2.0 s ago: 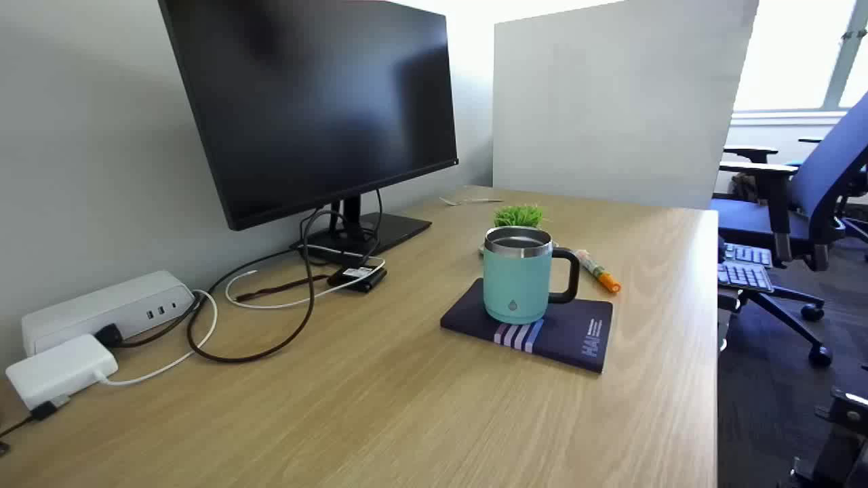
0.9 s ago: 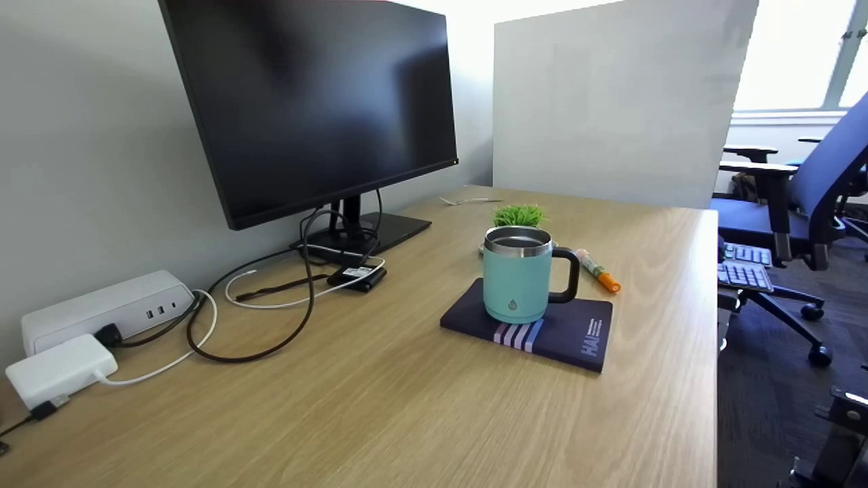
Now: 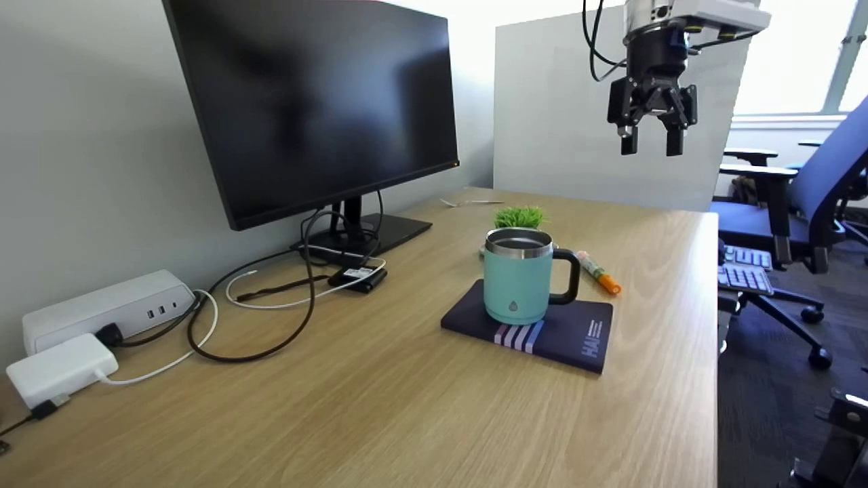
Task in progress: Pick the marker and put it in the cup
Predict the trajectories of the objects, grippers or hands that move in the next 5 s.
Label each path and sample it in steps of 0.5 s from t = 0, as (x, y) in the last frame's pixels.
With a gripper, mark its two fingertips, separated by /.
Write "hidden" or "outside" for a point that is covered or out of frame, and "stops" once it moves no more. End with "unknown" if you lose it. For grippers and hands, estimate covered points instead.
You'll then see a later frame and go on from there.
orange-capped marker: (597, 270) (597, 270) (597, 270) (596, 270) (596, 270) (595, 270) (591, 270) (590, 241) (590, 208) (598, 162) (609, 119)
black robot gripper: (629, 153)/(674, 155) (609, 205)/(656, 202) (593, 230)/(642, 225) (583, 246)/(629, 241) (574, 259)/(615, 256) (566, 273)/(602, 270) (576, 271)/(595, 270) (577, 242)/(594, 240) (576, 209)/(593, 207) (583, 164)/(602, 161) (592, 122)/(613, 119)

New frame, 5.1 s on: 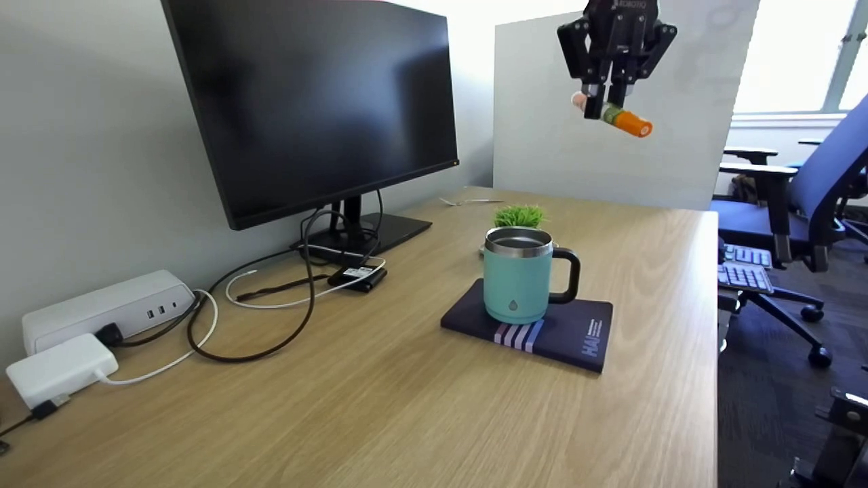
orange-capped marker: (610, 114) (595, 115) (570, 125) (551, 146) (532, 169) (516, 189) (513, 199) (511, 208) (511, 214) (510, 219) (517, 237)
black robot gripper: (593, 117)/(614, 114) (577, 118)/(600, 113) (554, 126)/(577, 120) (536, 147)/(557, 140) (518, 170)/(539, 163) (504, 190)/(523, 183) (501, 199)/(521, 192) (499, 207)/(520, 200) (500, 212)/(521, 205) (500, 218)/(521, 211) (499, 220)/(523, 213)

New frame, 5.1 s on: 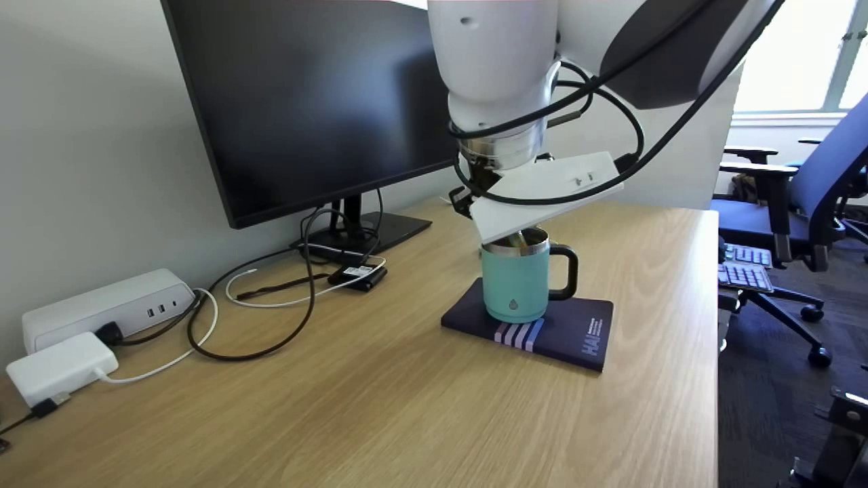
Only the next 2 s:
black robot gripper: (499, 220)/(523, 213) (481, 232)/(544, 213) (488, 212)/(553, 188) (547, 207)/(608, 178) (629, 171)/(685, 144)

